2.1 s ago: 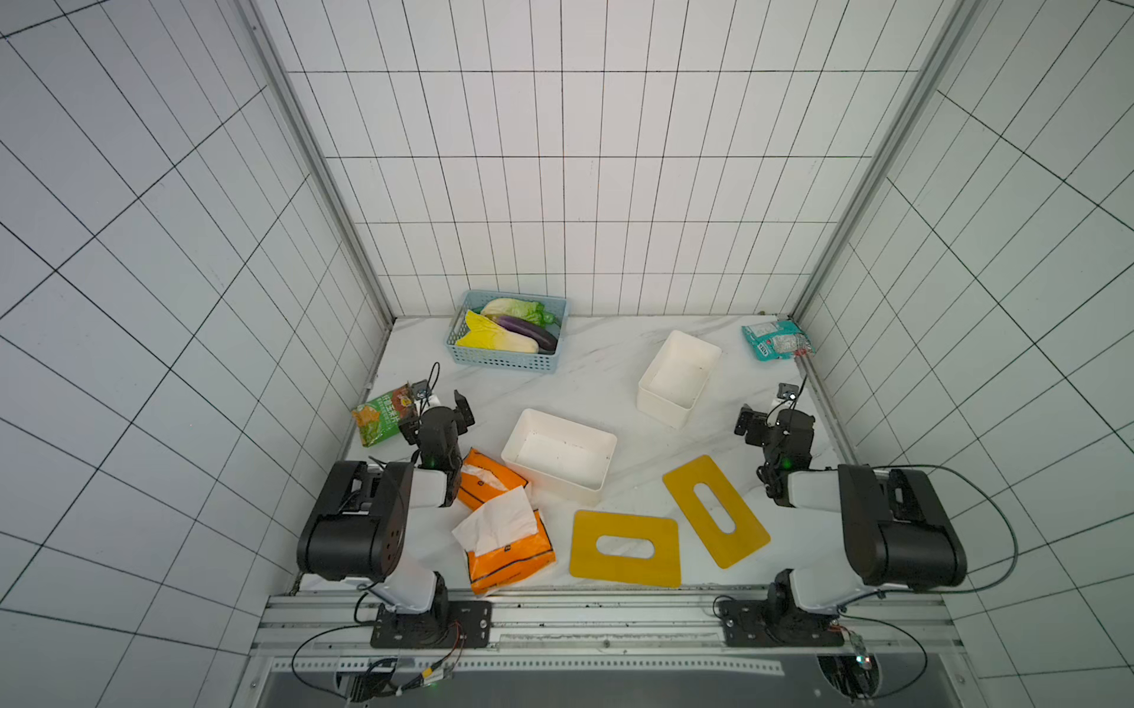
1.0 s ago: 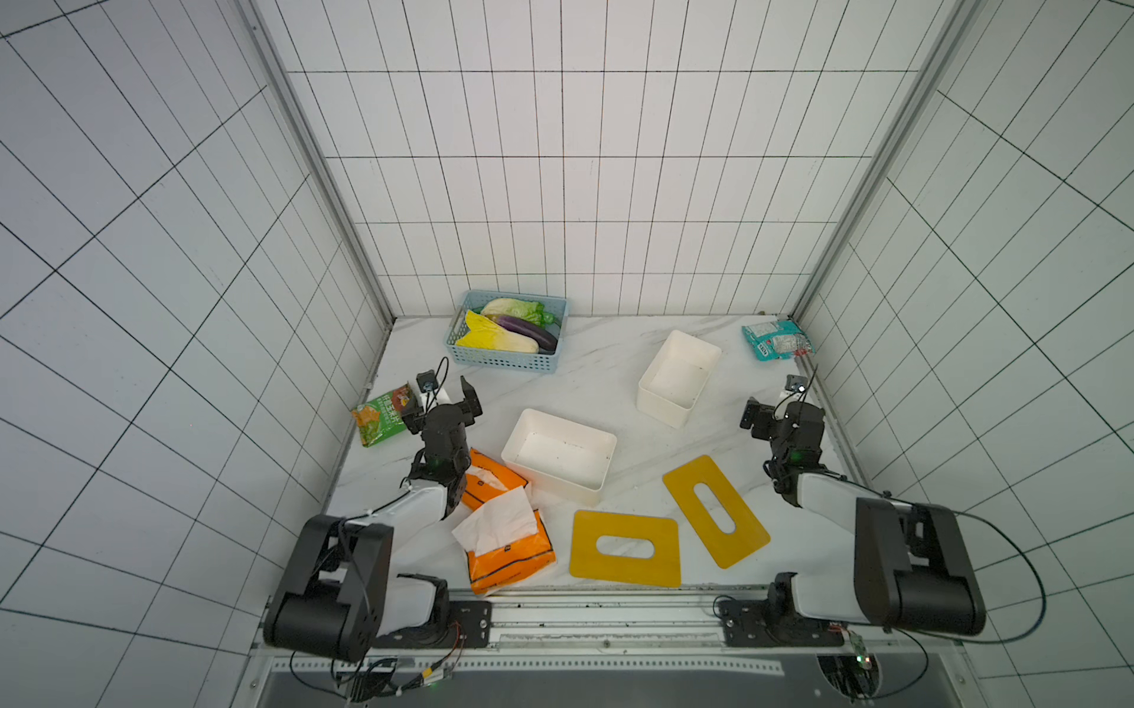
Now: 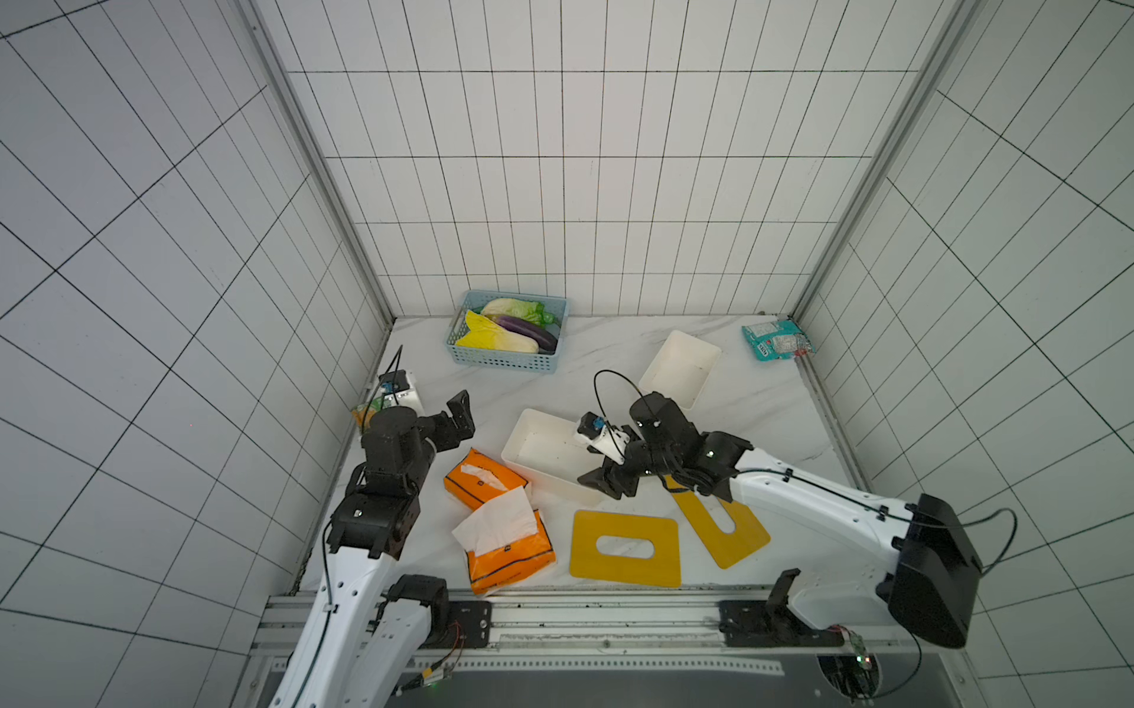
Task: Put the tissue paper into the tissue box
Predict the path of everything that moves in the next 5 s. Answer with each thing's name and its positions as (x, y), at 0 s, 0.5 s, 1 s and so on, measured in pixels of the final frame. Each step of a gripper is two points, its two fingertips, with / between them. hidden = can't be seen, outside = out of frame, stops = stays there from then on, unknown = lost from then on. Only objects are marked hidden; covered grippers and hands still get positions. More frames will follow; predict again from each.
white tissue box: (560, 453) (560, 453) (562, 447) (573, 421) (581, 405) stops
robot's left gripper: (414, 408)/(463, 395) (406, 429)/(454, 413) (405, 437)/(454, 421) stops
robot's right gripper: (580, 478)/(590, 449) (562, 484)/(569, 466) (558, 482)/(560, 476) (574, 439)/(575, 437) (576, 434)/(580, 422) (558, 503)/(556, 462) (550, 555)/(544, 513) (543, 587)/(536, 545) (549, 567)/(543, 521) (524, 567)/(518, 528) (522, 562)/(520, 551)

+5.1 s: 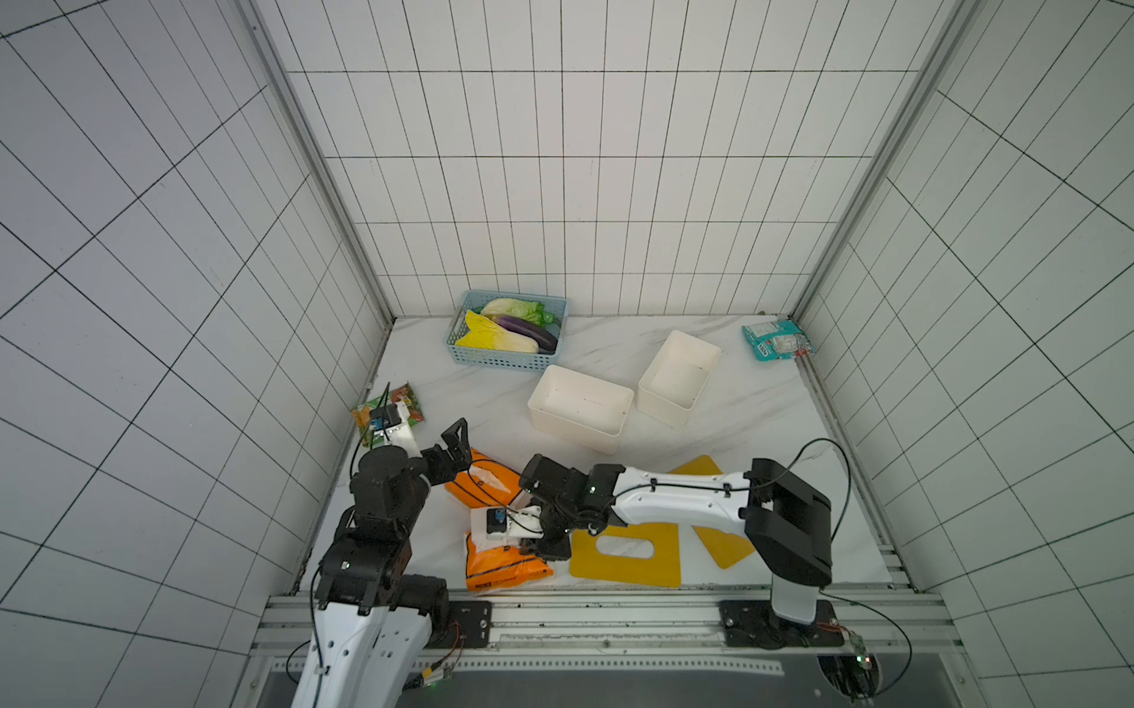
orange pack with protruding tissue: (507, 550) (537, 508) (546, 497) (546, 497) (546, 497) (546, 498) (542, 504) (538, 510) (537, 514) (537, 512) (546, 480)
orange tissue pack: (487, 481) (492, 464) (497, 457) stops
robot's right gripper: (523, 552)/(523, 547) (561, 500)/(562, 498) (555, 501)/(570, 460) (556, 490)/(569, 453) (556, 498)/(569, 464) (554, 506)/(565, 472) (555, 526)/(565, 489) (548, 538)/(561, 498) (543, 542)/(559, 503) (543, 537)/(557, 506) (552, 508)/(564, 482)

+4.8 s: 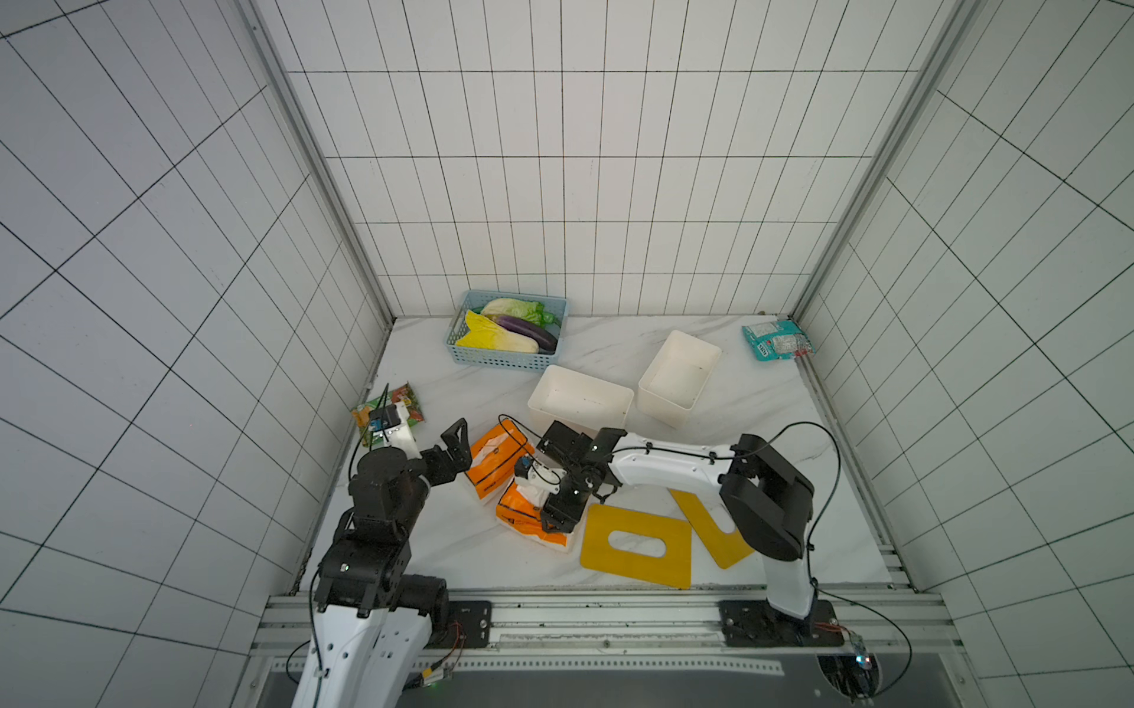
orange pack with protruding tissue: (537, 508) (558, 440) (576, 382) (583, 389) (581, 398) (585, 398) (587, 398) (587, 398) (586, 402) stops
robot's right gripper: (546, 528)/(558, 502) (567, 450)/(578, 426) (582, 397)/(591, 377) (589, 404)/(597, 387) (586, 415)/(598, 392) (589, 407)/(603, 379) (587, 364)/(610, 335) (589, 371)/(616, 343) (580, 404)/(602, 373) (585, 399)/(610, 369) (604, 416)/(632, 384)

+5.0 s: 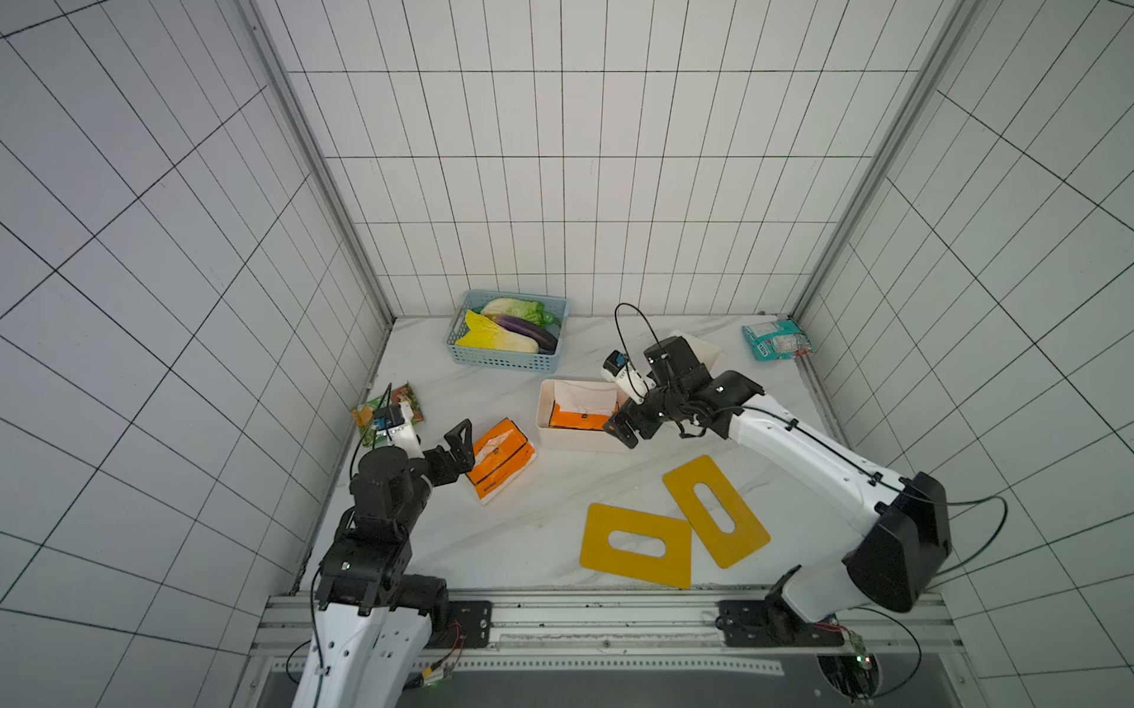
yellow slotted lid: (636, 545) (636, 545) (636, 545) (636, 547) (636, 547) (636, 547) (636, 546) (624, 541) (585, 519) stops
robot's left gripper: (419, 437)/(466, 425) (421, 437)/(467, 425) (421, 437)/(467, 425) (456, 439)/(493, 426) (515, 486)/(540, 467) (505, 483)/(535, 460) (476, 466)/(501, 438) (477, 456)/(500, 430) (461, 436)/(487, 413) (455, 432)/(489, 414) (453, 435)/(492, 421)
robot's right gripper: (604, 426)/(632, 394) (615, 538)/(628, 497) (613, 569)/(625, 529) (607, 569)/(626, 536) (606, 572)/(625, 541) (604, 576)/(623, 544) (599, 571)/(616, 543) (589, 564)/(603, 540) (552, 519)/(565, 505) (566, 528)/(583, 498) (578, 546)/(591, 514)

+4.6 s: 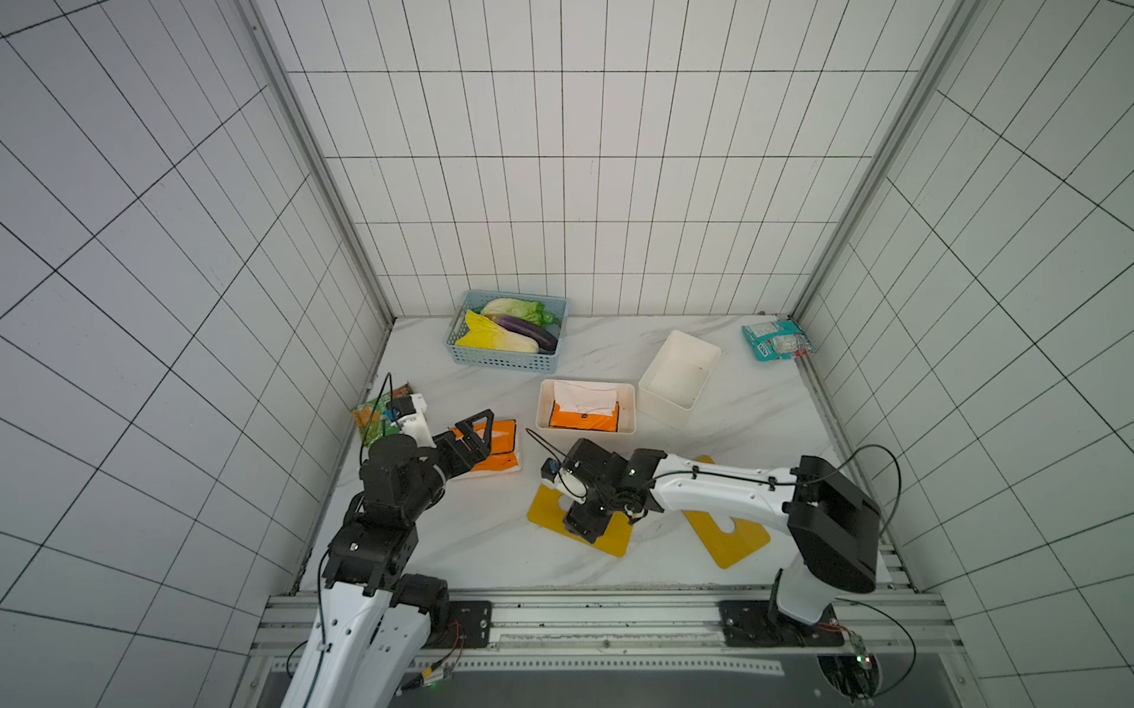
yellow slotted lid: (583, 513) (583, 512) (583, 512) (582, 512) (579, 516) (580, 516) (584, 510) (592, 498) (599, 496) stops
robot's left gripper: (454, 433)/(489, 415) (453, 435)/(492, 422) (446, 435)/(487, 422) (427, 442)/(471, 428) (417, 443)/(462, 428) (416, 444)/(461, 428) (419, 443)/(464, 428) (490, 447)/(523, 438) (534, 469)/(552, 459) (555, 478)/(568, 471) (566, 479)/(574, 475)
robot's right gripper: (569, 530)/(585, 499) (578, 547)/(591, 516) (579, 547)/(590, 517) (576, 547)/(587, 519) (574, 544)/(583, 524) (573, 543)/(581, 523) (573, 534)/(582, 514) (589, 527)/(598, 504) stops

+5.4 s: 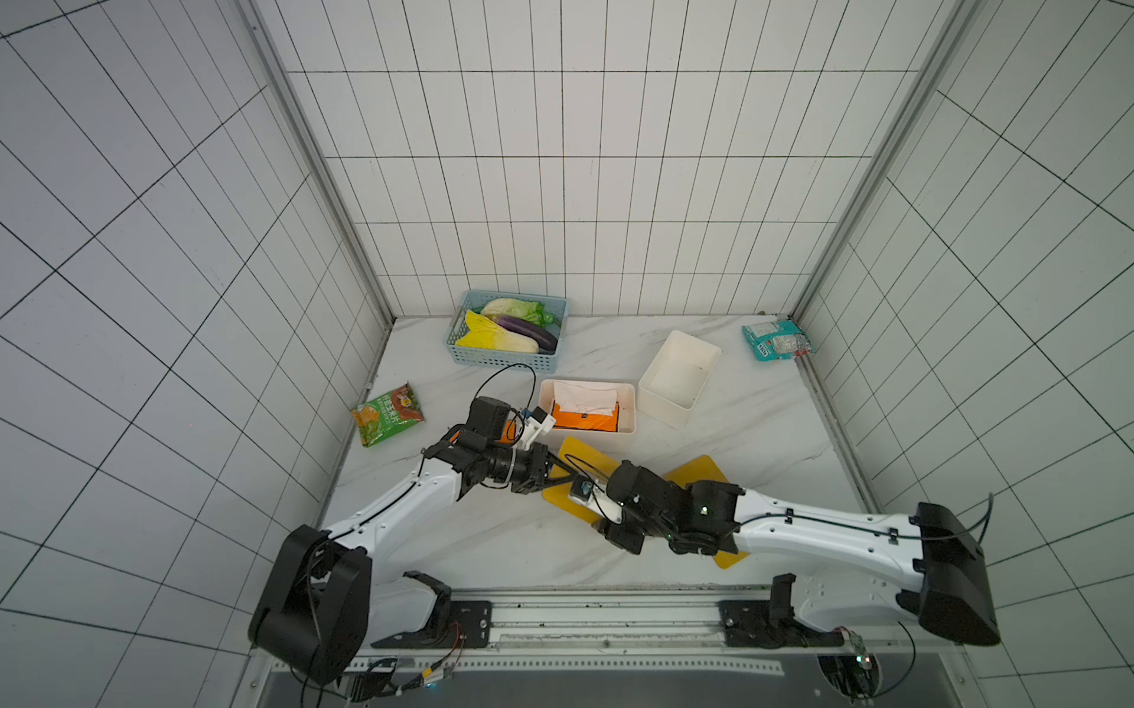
yellow slotted lid: (601, 492) (602, 485) (578, 434) (585, 428) (590, 428) (592, 430) (587, 427) (595, 389) (592, 386) (590, 395) (590, 396)
robot's left gripper: (574, 480)/(576, 478) (576, 475)/(577, 474) (549, 434)/(549, 433) (551, 428)/(552, 428) (556, 428)/(556, 428) (558, 429)/(558, 429) (554, 428)/(561, 421) (511, 366)/(545, 359) (511, 381)/(547, 377) (518, 392)/(552, 387) (524, 406)/(557, 401)
robot's right gripper: (595, 524)/(604, 501) (594, 512)/(603, 492) (619, 462)/(641, 443) (646, 421)/(649, 429) (646, 412)/(642, 421) (636, 422)/(633, 427) (629, 419)/(629, 421) (633, 382)/(633, 384) (627, 378)/(627, 381) (626, 386)/(626, 388) (625, 388)/(625, 391)

